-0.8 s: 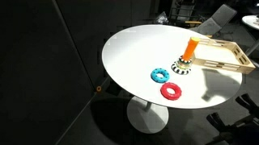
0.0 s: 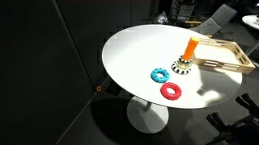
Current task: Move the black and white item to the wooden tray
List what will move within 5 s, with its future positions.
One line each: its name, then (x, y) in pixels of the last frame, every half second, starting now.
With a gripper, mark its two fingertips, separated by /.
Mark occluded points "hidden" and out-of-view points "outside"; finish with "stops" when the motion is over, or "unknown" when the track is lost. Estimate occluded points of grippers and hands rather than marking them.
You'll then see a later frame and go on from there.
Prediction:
gripper: outside (255, 12)/(247, 13) (243, 19)/(234, 21) (239, 26)/(229, 29) (224, 39)/(214, 43) (209, 50)/(199, 54) (199, 53)/(190, 58) (195, 54)/(186, 59) (191, 55)/(182, 60) (191, 54)/(183, 61) (193, 53)/(186, 60)

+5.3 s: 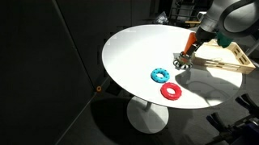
black and white ring: (185, 56) (185, 55) (185, 55) (185, 54) (185, 54) (186, 48) (189, 37) (192, 35) (194, 34) (200, 36) (210, 38)
gripper: (194, 51)/(186, 58) (193, 51)/(185, 58) (191, 51)/(183, 57) (192, 51)/(183, 57) (190, 53)/(184, 57) (190, 49)/(184, 53) (194, 38)/(187, 41) (196, 28)/(188, 30) (197, 30)/(190, 31) (206, 44)/(199, 46) (216, 43)/(208, 45)

